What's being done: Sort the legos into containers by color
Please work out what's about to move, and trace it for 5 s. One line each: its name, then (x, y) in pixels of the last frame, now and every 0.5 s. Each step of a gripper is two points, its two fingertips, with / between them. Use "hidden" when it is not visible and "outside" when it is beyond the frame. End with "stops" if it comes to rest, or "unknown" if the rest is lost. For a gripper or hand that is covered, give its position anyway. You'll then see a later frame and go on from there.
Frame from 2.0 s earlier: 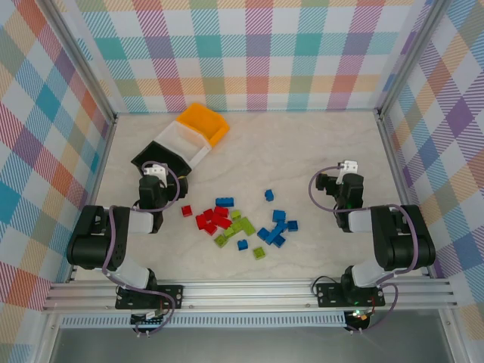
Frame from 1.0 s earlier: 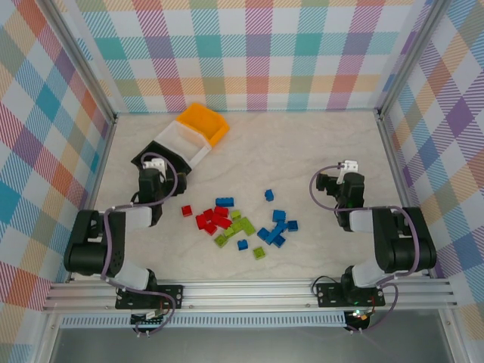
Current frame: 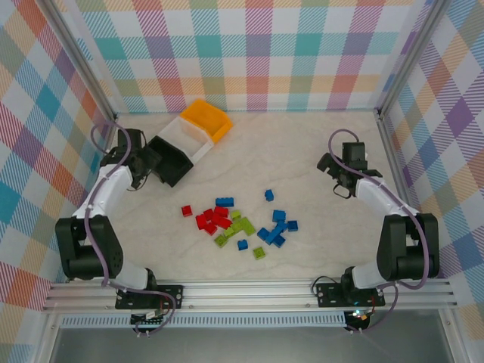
joined black, white and orange bins: (186, 141) (186, 141) (196, 143) (221, 146) (242, 157) (250, 162) (248, 164) stops
robot's left gripper: (138, 177)/(152, 160) (142, 181)/(154, 167) (152, 176)/(156, 172) (179, 167)/(181, 166) (204, 165)/(206, 165) (202, 164)/(204, 164) (191, 172)/(208, 171) (176, 154)/(201, 145) (176, 178)/(197, 165) (178, 180)/(198, 166) (180, 177)/(201, 163)
robot's right gripper: (326, 164)/(347, 178) (324, 165)/(346, 179) (324, 166)/(346, 180) (324, 169)/(346, 183) (323, 169)/(344, 183) (314, 166)/(336, 178) (301, 171)/(323, 178) (266, 204)/(281, 203) (264, 198)/(276, 198) (266, 196)/(271, 195) (279, 163)/(284, 163)

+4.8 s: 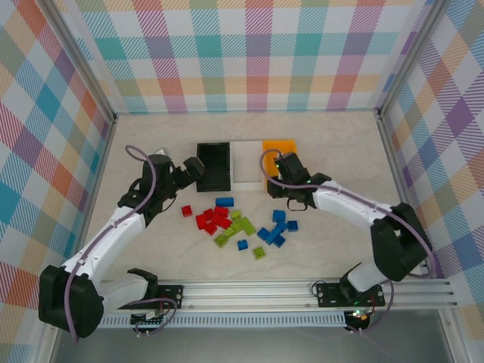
small blue brick: (293, 225) (293, 225) (293, 225) (293, 225) (293, 225) hidden hidden hidden hidden hidden (299, 216)
small blue brick: (279, 216) (279, 216) (279, 216) (279, 216) (279, 216) (279, 216) (279, 216) (279, 216) (279, 215) (279, 210) (278, 204)
small blue brick: (281, 226) (281, 226) (281, 226) (281, 226) (281, 226) (281, 226) (281, 226) (281, 226) (280, 224) (279, 220) (280, 213)
small red brick: (187, 211) (187, 211) (187, 211) hidden hidden hidden hidden (216, 166) stops
robot's left gripper: (177, 178)/(198, 164) (176, 193)/(198, 180) (174, 215)/(192, 205) (177, 219)/(191, 214) (181, 206)/(189, 203) (205, 154)/(212, 151) (206, 160)/(223, 155) (193, 185)/(219, 178) (189, 195)/(215, 188) stops
robot's right gripper: (272, 186)/(278, 186) (278, 157)/(285, 157) (277, 157)/(289, 158) (278, 162)/(291, 163) (280, 167)/(293, 168) (287, 184)/(300, 185) (289, 194)/(304, 196) (289, 223)/(303, 224) (288, 233)/(302, 234) (288, 229)/(303, 230) (295, 210)/(309, 212)

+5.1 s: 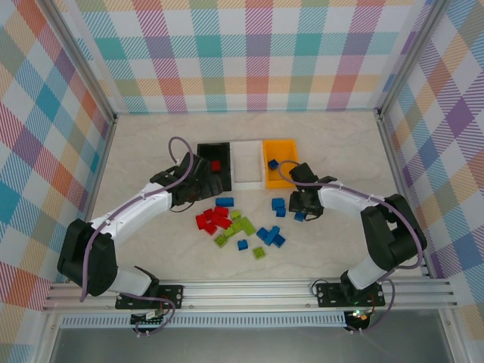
small blue brick: (299, 216) hidden hidden hidden (284, 162) hidden hidden hidden (288, 162) stops
small red brick: (216, 166) (216, 166) (216, 166) (216, 166) (217, 166) (217, 166) (217, 166) (217, 166) (217, 167) (218, 171) (218, 176)
small red brick: (201, 222) (201, 222) (201, 222) (201, 222) (201, 222) (201, 222) (200, 222) (200, 210) (213, 161) stops
small red brick: (209, 215) (209, 215) (209, 215) (209, 215) (209, 215) hidden (206, 199) (202, 207) (202, 207) hidden hidden
robot's left gripper: (189, 195)/(215, 187) (189, 195)/(215, 187) (189, 195)/(215, 188) (190, 196)/(215, 189) (190, 204)/(214, 198) (189, 222)/(206, 218) (197, 219)/(208, 217) (192, 210)/(200, 208) (207, 159)/(214, 157) (198, 156)/(221, 151) (183, 199)/(210, 191)
robot's right gripper: (295, 207)/(310, 209) (295, 214)/(308, 216) (299, 218)/(307, 218) (285, 163)/(292, 164) (278, 155)/(292, 157) (280, 162)/(294, 165) (281, 168)/(295, 170) (281, 167)/(295, 170) (284, 178)/(299, 180) (281, 203)/(298, 205) (271, 204)/(288, 205)

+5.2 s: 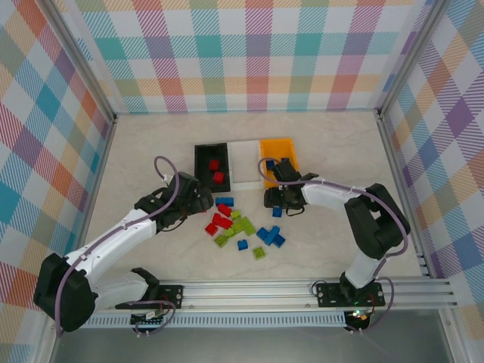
small blue brick: (270, 165) (270, 165) (270, 165) (270, 164) (270, 162) (271, 160) (271, 160) (271, 160) (271, 160) (271, 160) (271, 150)
small blue brick: (285, 162) (285, 162) hidden hidden hidden hidden hidden hidden hidden (285, 162) (281, 147)
small blue brick: hidden hidden hidden hidden hidden (283, 174) (283, 174) (283, 174) (283, 174) hidden (284, 157)
robot's left gripper: (179, 206)/(205, 197) (179, 207)/(205, 198) (179, 208)/(205, 199) (175, 212)/(198, 203) (183, 217)/(202, 210) (190, 207)/(211, 202) (197, 196)/(214, 194) (199, 200)/(211, 198) (190, 202)/(199, 200) (208, 159)/(216, 157) (201, 155)/(227, 149)
robot's right gripper: (270, 202)/(286, 203) (272, 201)/(285, 201) (274, 190)/(281, 190) (273, 157)/(283, 158) (275, 157)/(290, 158) (278, 166)/(293, 167) (278, 165)/(293, 166) (278, 164)/(293, 166) (279, 165)/(294, 167) (283, 178)/(298, 180) (279, 205)/(295, 206)

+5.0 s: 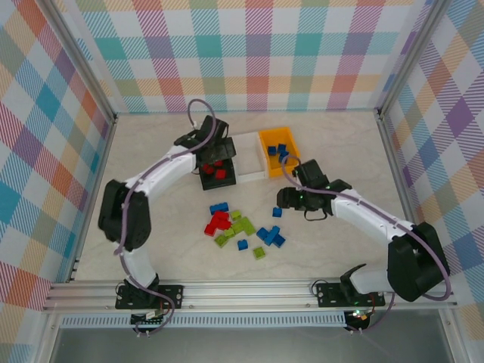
small blue brick: (277, 212) (277, 212) hidden hidden hidden (275, 163) stops
small green brick: (221, 240) (221, 240) (221, 240) (221, 240) (221, 240) (221, 240) (225, 252) (229, 264) (231, 271) stops
robot's left gripper: (202, 156)/(227, 149) (187, 193)/(213, 187) (173, 208)/(200, 199) (170, 210)/(196, 199) (173, 210)/(199, 199) (180, 212)/(205, 203) (197, 226)/(217, 226) (200, 234)/(214, 235) (201, 228)/(210, 229) (209, 166)/(217, 165) (206, 155)/(224, 154)
robot's right gripper: (281, 201)/(296, 202) (270, 211)/(286, 212) (272, 211)/(279, 211) (272, 169)/(279, 170) (271, 145)/(283, 147) (275, 149)/(290, 151) (279, 178)/(293, 180) (279, 176)/(294, 178) (279, 175)/(294, 177) (279, 176)/(294, 178) (277, 185)/(293, 186)

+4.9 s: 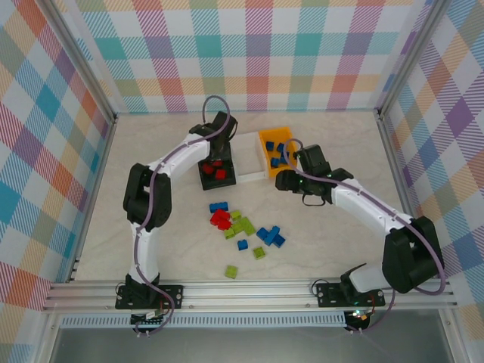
small green brick: (231, 271) (231, 271) (231, 271) hidden hidden hidden hidden (247, 164) stops
small green brick: (229, 233) (229, 233) hidden (229, 233) hidden (229, 233) (229, 233) (229, 233) (229, 233) (232, 250) (237, 275)
robot's left gripper: (207, 155)/(222, 154) (186, 159)/(214, 152) (168, 181)/(196, 173) (162, 185)/(190, 176) (162, 186)/(191, 177) (164, 187)/(192, 178) (188, 202)/(214, 196) (211, 217)/(231, 217) (221, 228)/(238, 233) (227, 228)/(234, 230) (220, 225)/(239, 230)
robot's right gripper: (279, 182)/(294, 184) (242, 244)/(255, 235) (226, 272)/(236, 256) (227, 281)/(233, 265) (229, 274)/(232, 266) (235, 213)/(241, 207) (242, 157)/(249, 155) (243, 156)/(258, 154) (254, 170)/(270, 169) (259, 162)/(275, 162) (261, 164)/(277, 164)

